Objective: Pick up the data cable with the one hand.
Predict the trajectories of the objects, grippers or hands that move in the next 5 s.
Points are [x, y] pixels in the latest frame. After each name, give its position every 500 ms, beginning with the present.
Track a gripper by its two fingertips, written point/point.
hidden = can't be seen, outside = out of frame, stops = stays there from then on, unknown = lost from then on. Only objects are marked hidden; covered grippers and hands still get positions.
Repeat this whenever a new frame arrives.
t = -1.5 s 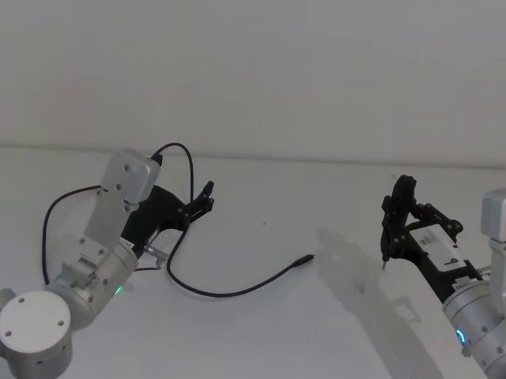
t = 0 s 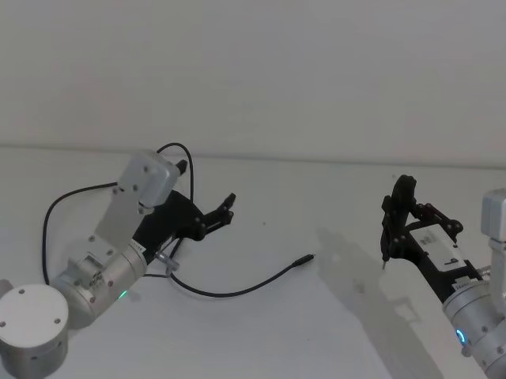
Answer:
left gripper: [184, 162]/[233, 195] [214, 179]/[255, 224] [222, 204]/[256, 253] [227, 217]/[255, 268] [234, 227]/[259, 276] [242, 233]/[265, 282] [245, 236]/[267, 284] [248, 239]/[269, 286] [250, 242]/[270, 286] [252, 250]/[266, 277] [255, 257]/[261, 269]

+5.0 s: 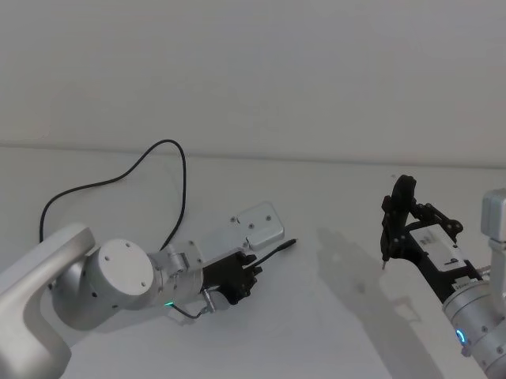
black data cable: [157, 220] [157, 220] [160, 218] [168, 214] [175, 211] stops
black electric screwdriver: [397, 214] [397, 214] [401, 203] [408, 176] [414, 150] [411, 134] [399, 127] [390, 126] [385, 128] stops
left gripper: [255, 257]/[261, 269] [256, 259]/[260, 267] [262, 250]/[265, 257] [275, 233]/[279, 240] [285, 219]/[289, 227] [288, 214]/[292, 223] stops
right gripper: [387, 200]/[412, 205] [387, 200]/[412, 205] [391, 188]/[416, 195] [398, 160]/[423, 167] [405, 133]/[430, 140] [404, 116]/[427, 123] [392, 109]/[416, 117] [383, 108]/[407, 116] [378, 109]/[401, 117] [374, 111]/[398, 119] [374, 112]/[398, 120]

